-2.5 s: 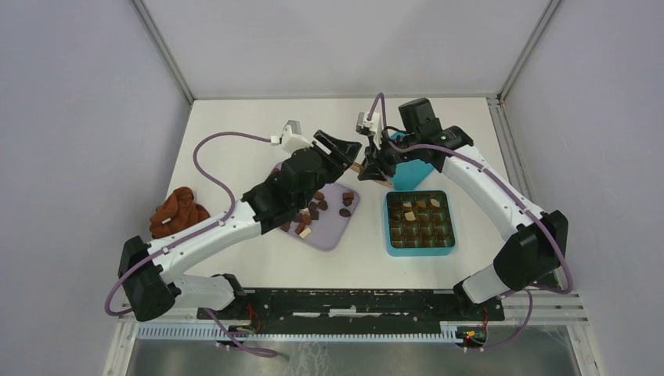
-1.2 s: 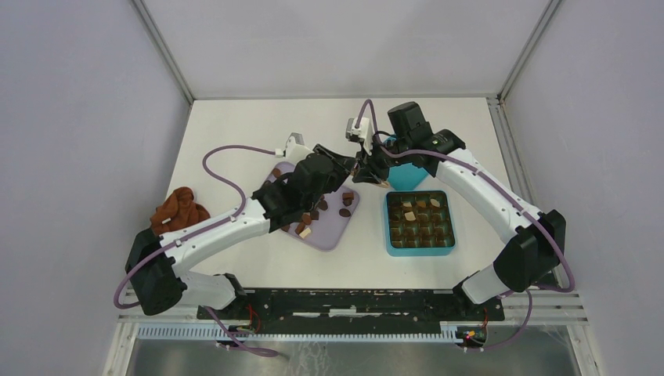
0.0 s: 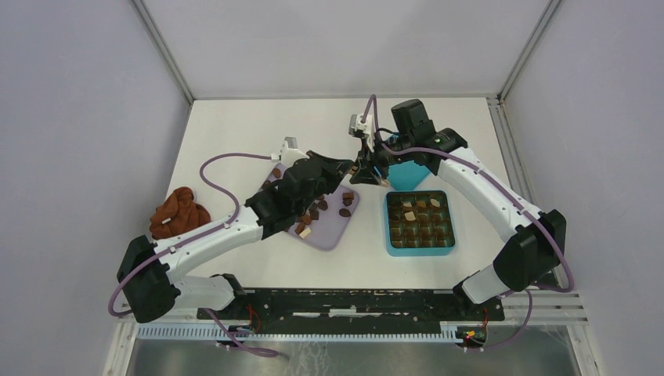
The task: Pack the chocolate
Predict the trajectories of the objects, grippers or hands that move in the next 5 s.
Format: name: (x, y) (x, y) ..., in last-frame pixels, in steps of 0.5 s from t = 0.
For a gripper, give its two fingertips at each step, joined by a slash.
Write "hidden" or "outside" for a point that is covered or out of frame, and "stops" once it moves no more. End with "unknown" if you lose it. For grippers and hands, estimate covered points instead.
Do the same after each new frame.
wooden tongs: (367, 176) (368, 176) (369, 176) (369, 175) (367, 175) (364, 181) (355, 190) (346, 198) (344, 201) (341, 203) (347, 190)
robot's left gripper: (350, 163)/(350, 162) (352, 163)/(353, 161) (352, 163)/(352, 162) (351, 164)/(352, 161) (314, 176)/(330, 159) (256, 169)/(278, 154) (224, 171)/(246, 155) (218, 176)/(239, 160) (218, 178)/(239, 162) (221, 179)/(242, 163) (245, 189)/(265, 175)
robot's right gripper: (350, 181)/(351, 170) (350, 181)/(352, 171) (350, 182)/(351, 172) (350, 179)/(351, 175) (353, 179)/(354, 173) (350, 190)/(351, 181) (342, 205)/(342, 196) (344, 209)/(344, 199) (344, 213)/(344, 203) (341, 212)/(341, 203) (340, 197)/(341, 188)

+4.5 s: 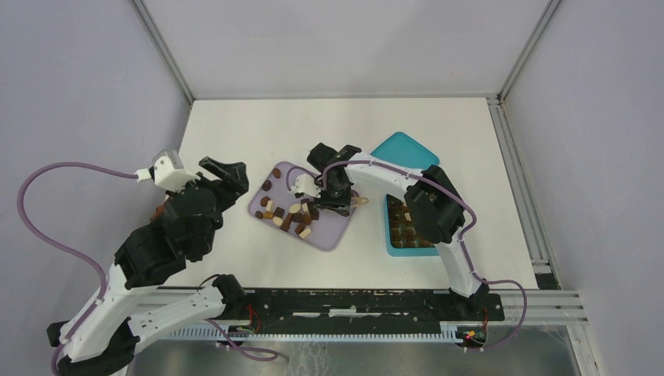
wooden tongs: (341, 204) (348, 189) (352, 177) (351, 177) (350, 175) (349, 173) (350, 172) (350, 171) (351, 173) (353, 176) (348, 187)
robot's left gripper: (222, 179)/(243, 163) (248, 190)/(267, 176) (306, 194)/(318, 175) (332, 170)/(339, 153) (338, 162)/(338, 160) (332, 162)/(332, 161) (334, 161)/(334, 160) (336, 161)/(336, 160) (333, 173)/(337, 154) (286, 170)/(299, 149) (245, 178)/(262, 157)
robot's right gripper: (341, 213)/(341, 203) (341, 195)/(342, 187) (339, 183)/(339, 174) (338, 183)/(338, 173) (338, 181)/(339, 171) (343, 188)/(342, 172) (339, 184)/(338, 170) (338, 184)/(338, 172) (339, 181)/(339, 176) (342, 184)/(343, 175) (342, 203)/(342, 193)

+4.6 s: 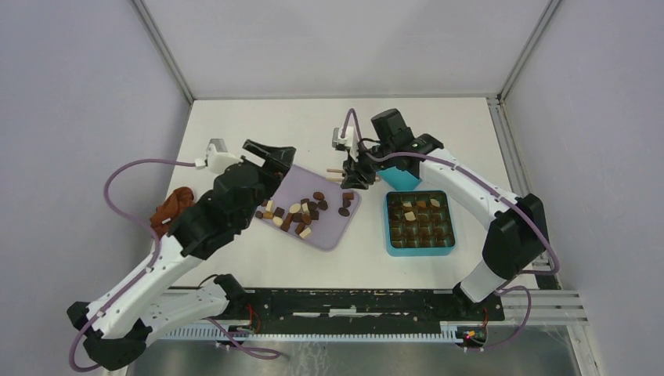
wooden tongs: (353, 177) (347, 189) (341, 200) (339, 200) (338, 201) (337, 203) (337, 206) (341, 199) (345, 193) stops
robot's left gripper: (278, 170)/(292, 149) (243, 179)/(259, 158) (239, 185)/(256, 164) (234, 186)/(250, 165) (235, 187)/(251, 166) (235, 187)/(251, 166) (235, 187)/(251, 166) (237, 187)/(253, 166) (277, 192)/(289, 175) (321, 174)/(331, 158) (326, 177)/(335, 164)
robot's right gripper: (341, 186)/(342, 176) (342, 205)/(343, 195) (343, 212)/(344, 203) (344, 212)/(345, 202) (339, 212)/(340, 201) (335, 211)/(336, 200) (337, 212)/(337, 201) (336, 210)/(337, 200) (338, 196)/(338, 187) (336, 195)/(336, 186) (335, 190)/(335, 183)

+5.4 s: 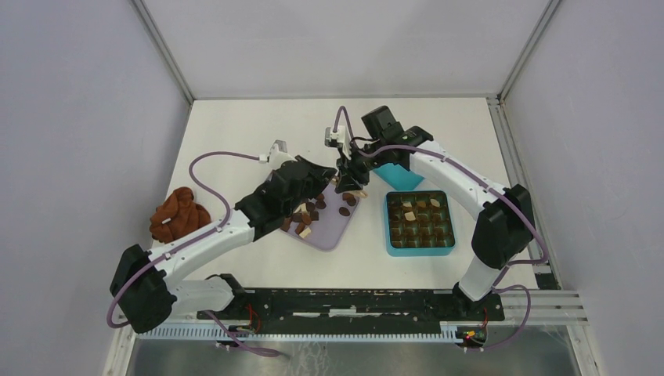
wooden tongs: (348, 186) (346, 185) (345, 183) (345, 183) (345, 184) (352, 188) (343, 196) (339, 200) (337, 201) stops
robot's left gripper: (333, 171)/(334, 170) (324, 173)/(325, 172) (327, 169)/(327, 168) (328, 172)/(329, 167) (294, 172)/(306, 150) (249, 180)/(264, 159) (233, 185)/(250, 163) stops
robot's right gripper: (335, 190)/(336, 183) (339, 196)/(338, 179) (332, 194)/(331, 178) (331, 184)/(331, 183) (337, 190)/(338, 182) (348, 196)/(349, 186) (344, 210)/(344, 201) (343, 209)/(343, 200) (341, 212)/(342, 202) (336, 211)/(337, 201) (333, 208)/(334, 200)

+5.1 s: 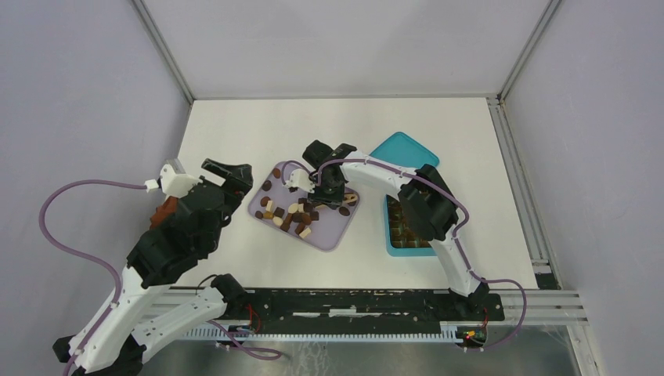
wooden tongs: (332, 200) (335, 199) (359, 195) (395, 193) (438, 197) (456, 204) (457, 208) (456, 205) (454, 205) (450, 211) (444, 216)
oval brown chocolate: hidden (316, 199) (338, 191) (372, 184) (415, 183) (434, 190) (434, 193) (433, 191) (431, 191) (427, 200) (422, 207)
teal chocolate box: (419, 222) (419, 222) (419, 222) (419, 222) (419, 222) (419, 222) (416, 222) (407, 219) stops
robot's left gripper: (230, 188)/(248, 166) (236, 189)/(253, 168) (247, 188)/(264, 168) (276, 188)/(294, 171) (325, 192)/(344, 184) (383, 217)/(396, 218) (386, 214)/(393, 215) (385, 210)/(385, 210) (374, 195)/(374, 195) (374, 200)/(374, 200) (367, 205)/(378, 206)
robot's right gripper: (333, 207)/(334, 201) (335, 207)/(336, 200) (349, 197)/(349, 189) (388, 197)/(390, 190) (433, 199)/(436, 193) (447, 207)/(451, 200) (448, 211)/(452, 204) (447, 212)/(451, 205) (444, 201)/(447, 195) (437, 219)/(440, 212) (432, 219)/(435, 213)

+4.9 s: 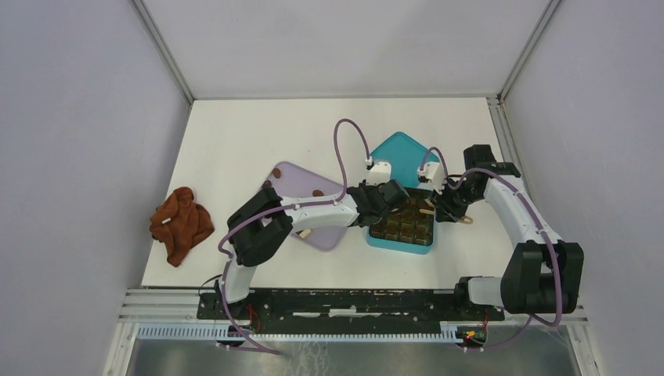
wooden tongs: (446, 215) (438, 217) (436, 214) (434, 210) (432, 210) (431, 211) (403, 188) (368, 176) (354, 168) stops
oval brown chocolate: (423, 206) (417, 210) (415, 208) (412, 204) (410, 205) (409, 207) stops
robot's left gripper: (370, 204)/(376, 205) (358, 201)/(373, 201) (333, 198)/(349, 196) (328, 197)/(345, 195) (322, 197)/(339, 195) (319, 196)/(337, 194) (292, 186)/(309, 176) (320, 165)/(328, 154) (335, 156)/(345, 145) (334, 162)/(340, 156) (334, 158)/(336, 157)
robot's right gripper: (436, 219)/(439, 212) (430, 221)/(433, 215) (428, 219)/(431, 213) (426, 214)/(429, 208) (425, 218)/(428, 209) (424, 218)/(428, 209) (393, 192)/(395, 184) (353, 181)/(353, 172) (341, 173)/(342, 165) (336, 173)/(337, 166) (334, 177)/(336, 166)

